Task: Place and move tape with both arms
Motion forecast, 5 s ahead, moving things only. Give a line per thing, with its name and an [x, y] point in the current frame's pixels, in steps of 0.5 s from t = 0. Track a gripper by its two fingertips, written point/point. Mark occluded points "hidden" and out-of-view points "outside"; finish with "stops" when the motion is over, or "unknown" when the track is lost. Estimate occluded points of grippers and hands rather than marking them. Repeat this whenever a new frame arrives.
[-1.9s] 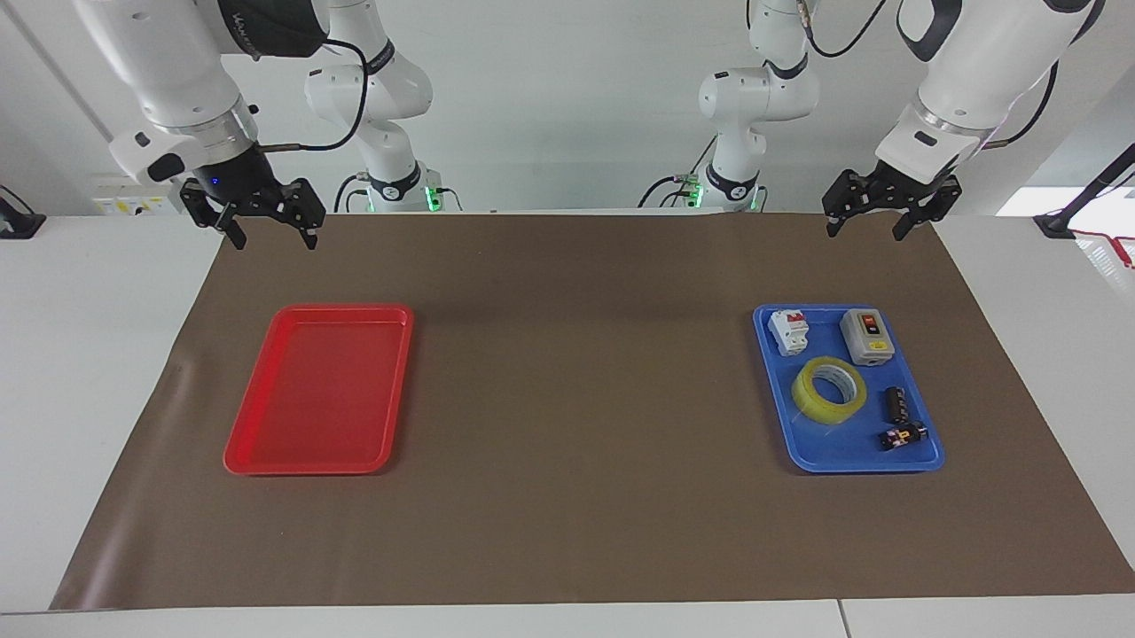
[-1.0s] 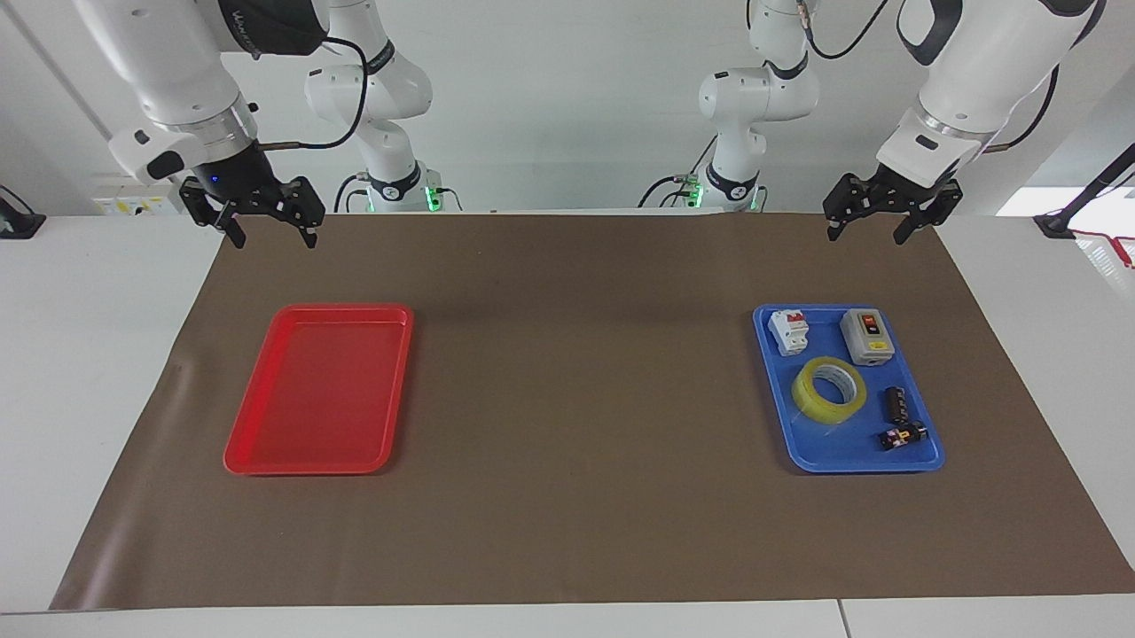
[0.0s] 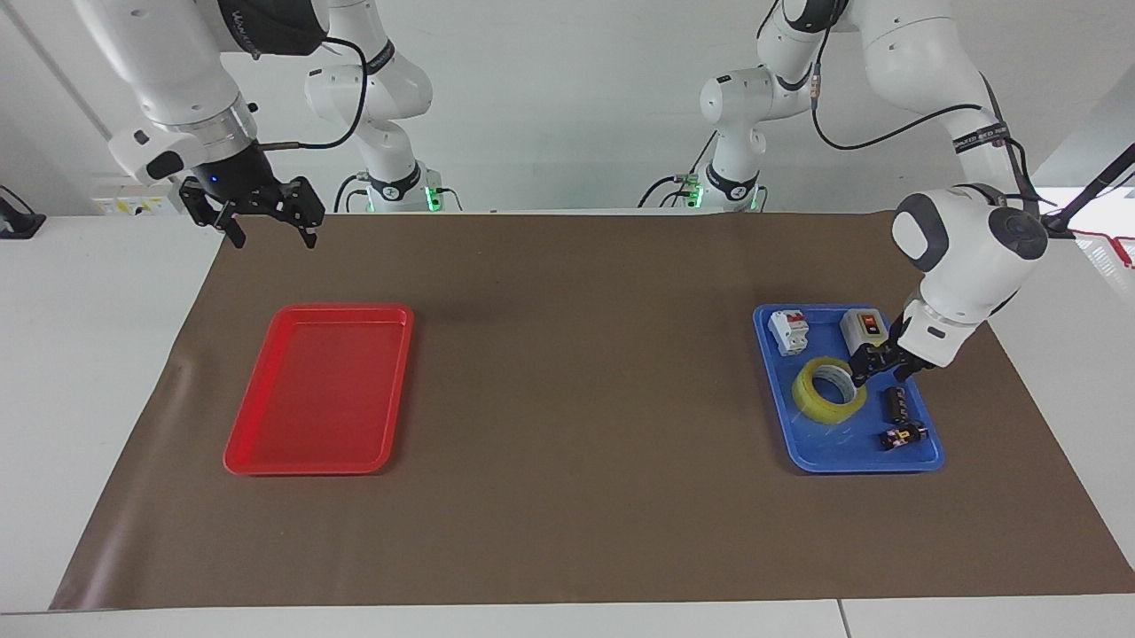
yellow tape roll: [828, 390] [828, 390] [826, 389] [795, 383] [683, 375] [583, 381] stops
robot's left gripper: [859, 382]/[900, 377] [847, 389]/[877, 384] [845, 387]/[859, 384] [840, 378]/[851, 377] [683, 362]/[694, 358] [594, 375]/[604, 371] [590, 379]/[619, 367] [718, 357]/[765, 335] [832, 276]/[886, 266] [809, 254]/[864, 246] [810, 263]/[865, 256]
robot's right gripper: [243, 242]/[309, 243] [242, 242]/[309, 243] [242, 242]/[308, 243] [242, 242]/[308, 243] [242, 242]/[308, 243] [239, 242]/[305, 243] [241, 240]/[307, 241] [253, 245]/[319, 244] [405, 302]/[462, 289] [510, 347]/[558, 334] [527, 387]/[575, 377]

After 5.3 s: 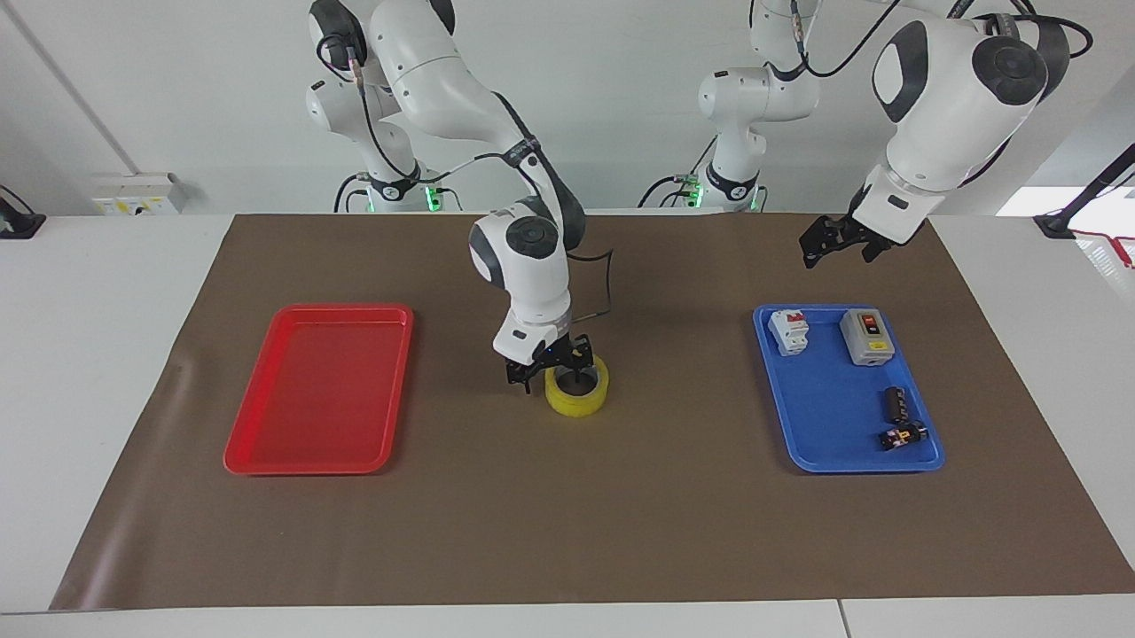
yellow tape roll: [576, 383] [576, 383] [528, 374] [396, 359] [324, 362] stops
robot's right gripper: [530, 391]/[574, 382] [546, 396]/[559, 394] [505, 386]/[517, 385] [353, 372]/[366, 368] [289, 382]/[301, 377] [296, 384]/[307, 380] [298, 385]/[310, 381] [275, 386]/[317, 372] [246, 292]/[309, 284] [198, 216]/[264, 222] [213, 231]/[275, 240]

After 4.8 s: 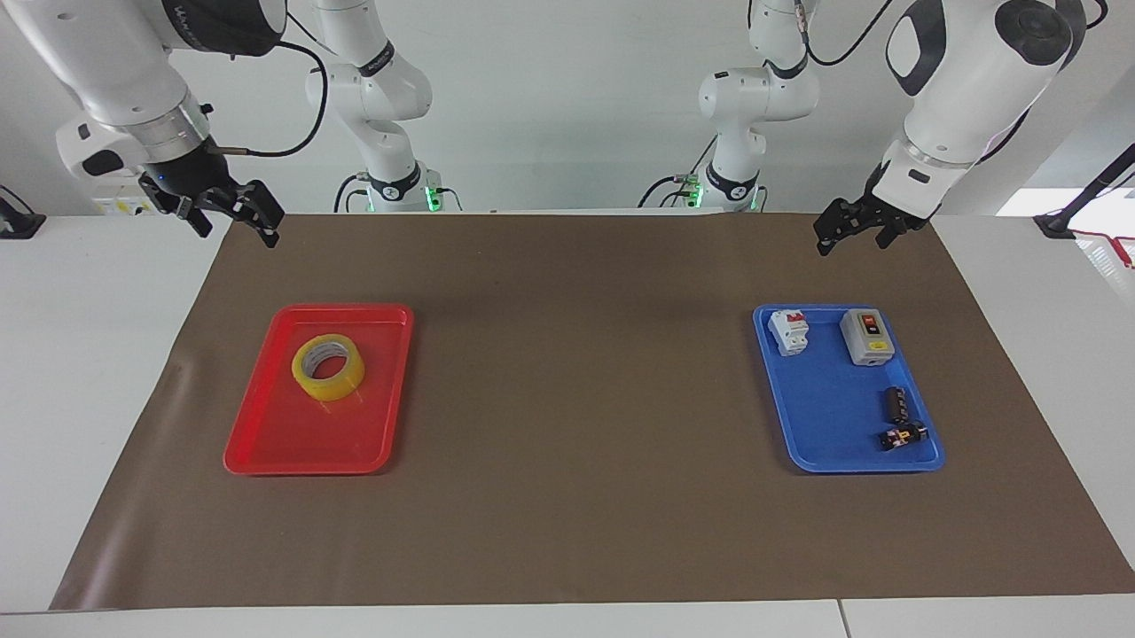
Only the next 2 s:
robot's right gripper: [208, 232]/[271, 241] [251, 232]/[316, 237] [233, 233]/[300, 234] stops

